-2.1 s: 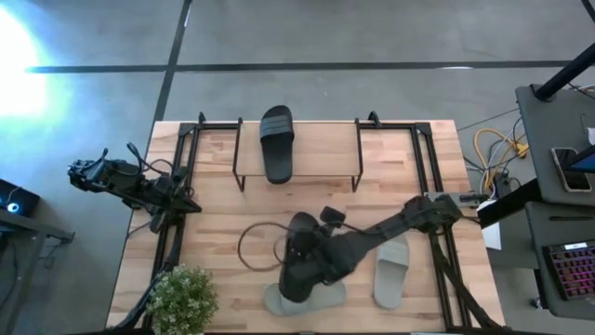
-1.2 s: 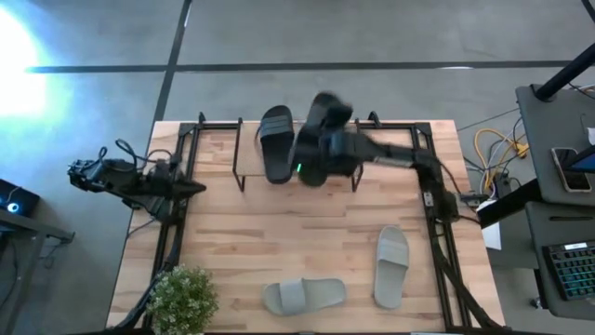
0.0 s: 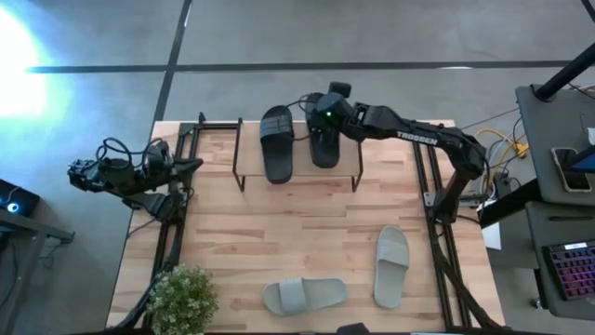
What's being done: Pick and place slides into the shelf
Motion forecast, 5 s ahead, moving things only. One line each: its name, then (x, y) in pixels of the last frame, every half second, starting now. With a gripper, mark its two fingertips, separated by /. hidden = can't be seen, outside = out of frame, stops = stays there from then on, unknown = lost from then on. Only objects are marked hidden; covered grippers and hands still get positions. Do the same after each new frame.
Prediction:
black slide sandal: (322, 130) (313, 141) stops
robot's left gripper: (204, 161)/(204, 161) (204, 161)/(204, 161) (204, 161)/(204, 161) (204, 161)/(204, 161) (204, 162)/(204, 162) (205, 166)/(205, 166) (215, 161)/(215, 161) (217, 171)/(217, 171) (214, 188)/(214, 188) (201, 194)/(201, 194) (197, 192)/(197, 192)
robot's right gripper: (322, 109)/(322, 108) (312, 120)/(312, 120) (310, 123)/(311, 120) (309, 128)/(312, 120) (310, 139)/(314, 129) (317, 145)/(323, 134) (336, 149)/(337, 149) (331, 193)/(331, 193) (314, 266)/(314, 266) (291, 297)/(300, 297) (288, 306)/(299, 304)

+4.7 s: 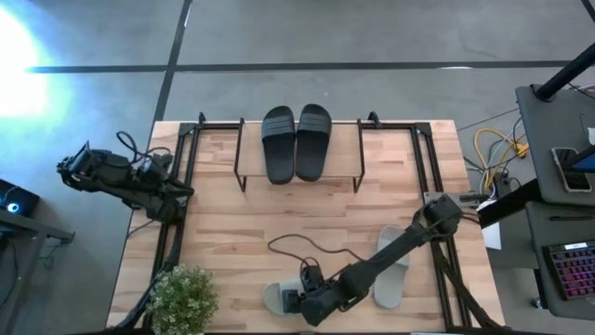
light gray slide sandal: (304, 296) (304, 296) (304, 296) (298, 287) (291, 258) (289, 242) (290, 242) (287, 241) stops
robot's left gripper: (196, 192)/(196, 192) (203, 196)/(203, 196) (206, 198)/(206, 198) (205, 197)/(205, 197) (205, 198)/(205, 198) (203, 204)/(203, 204) (201, 206)/(201, 206) (205, 208)/(205, 208) (208, 214)/(208, 214) (226, 231)/(226, 231) (247, 254)/(247, 254)
robot's right gripper: (285, 306)/(296, 305) (305, 298)/(317, 296) (298, 300)/(310, 298) (281, 292)/(290, 290) (282, 242)/(282, 242) (280, 229)/(281, 230) (280, 226)/(288, 229) (278, 233)/(288, 234) (286, 231)/(296, 232) (300, 238)/(300, 238) (320, 237)/(320, 237)

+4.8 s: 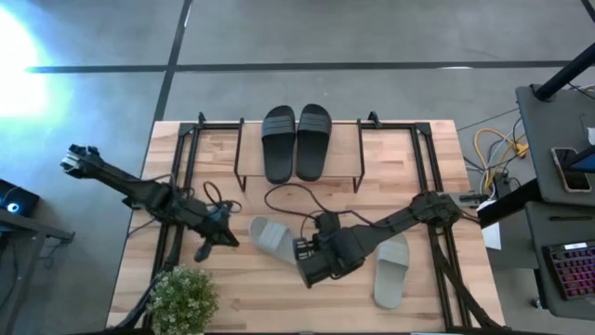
robot's left gripper: (237, 245)/(237, 245) (248, 267)/(248, 267) (260, 259)/(260, 259) (271, 241)/(271, 241) (266, 226)/(266, 226) (252, 220)/(252, 220) (246, 217)/(246, 217) (246, 220)/(246, 220) stops
robot's right gripper: (319, 237)/(319, 237) (324, 245)/(324, 245) (316, 255)/(316, 255) (316, 269)/(316, 269) (318, 261)/(318, 261) (317, 255)/(317, 255) (301, 246)/(301, 246) (329, 257)/(329, 257) (359, 286)/(370, 286) (382, 281)/(391, 272) (402, 262)/(409, 254)

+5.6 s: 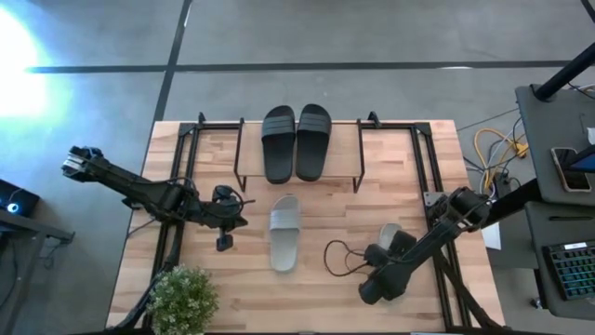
light gray slide sandal: (391, 263) (397, 250) (357, 251) (323, 231) (315, 227) stops
robot's left gripper: (248, 223)/(248, 223) (248, 222)/(248, 222) (248, 221)/(248, 221) (249, 220)/(249, 220) (248, 220)/(248, 220) (248, 220)/(248, 220) (248, 222)/(248, 222) (247, 224)/(247, 224) (246, 228)/(246, 228) (246, 229)/(246, 229) (254, 245)/(254, 245)
robot's right gripper: (392, 260)/(397, 251) (400, 239)/(401, 237) (369, 240)/(369, 240) (327, 225)/(327, 225) (315, 219)/(316, 217) (317, 229)/(320, 223) (328, 253)/(332, 245) (311, 265)/(311, 265) (303, 260)/(303, 260) (338, 262)/(338, 262) (331, 259)/(331, 259)

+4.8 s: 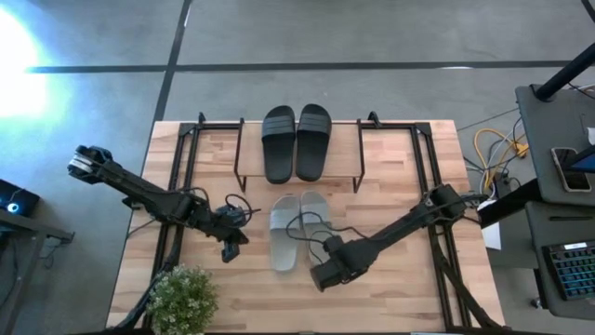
light gray slide sandal: (284, 234) (284, 234) (284, 234) (284, 234) (285, 230) (285, 212) (286, 195) (286, 183) stops
light gray slide sandal: (316, 228) (315, 225) (314, 223) (314, 223) (314, 223) (314, 223) (314, 223) (314, 223) (314, 223) (315, 217) (316, 200)
robot's left gripper: (250, 242)/(250, 242) (258, 247)/(258, 247) (264, 251)/(264, 251) (264, 272)/(264, 272) (281, 287)/(281, 287) (291, 268)/(291, 268) (292, 225)/(292, 225) (297, 229)/(297, 229) (264, 215)/(264, 215) (243, 210)/(243, 210) (244, 212)/(244, 212)
robot's right gripper: (336, 269)/(336, 269) (322, 255)/(322, 255) (339, 256)/(339, 256) (328, 260)/(328, 260) (334, 258)/(334, 258) (332, 255)/(332, 255) (330, 252)/(330, 252) (333, 260)/(333, 260) (315, 270)/(315, 270) (312, 254)/(312, 254) (314, 215)/(314, 215)

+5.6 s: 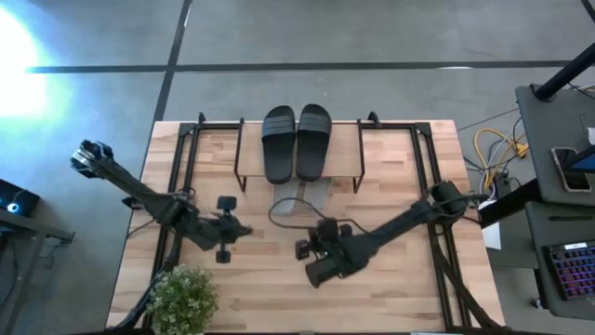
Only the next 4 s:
light gray slide sandal: (286, 182) (287, 180) (287, 178) (288, 162) stops
light gray slide sandal: (318, 180) (318, 179) (318, 178) (318, 178) (318, 178) (318, 178) (318, 176) (318, 166) (318, 164)
robot's left gripper: (251, 232)/(251, 232) (279, 238)/(279, 238) (291, 217)/(291, 217) (294, 195)/(294, 195) (299, 199)/(299, 199) (272, 231)/(272, 231) (243, 231)/(243, 231) (236, 222)/(236, 222) (237, 226)/(237, 226)
robot's right gripper: (309, 230)/(309, 230) (332, 227)/(332, 227) (333, 227)/(333, 227) (333, 227)/(333, 227) (335, 227)/(335, 227) (334, 234)/(334, 234) (316, 214)/(316, 214) (317, 196)/(317, 196) (296, 219)/(296, 219)

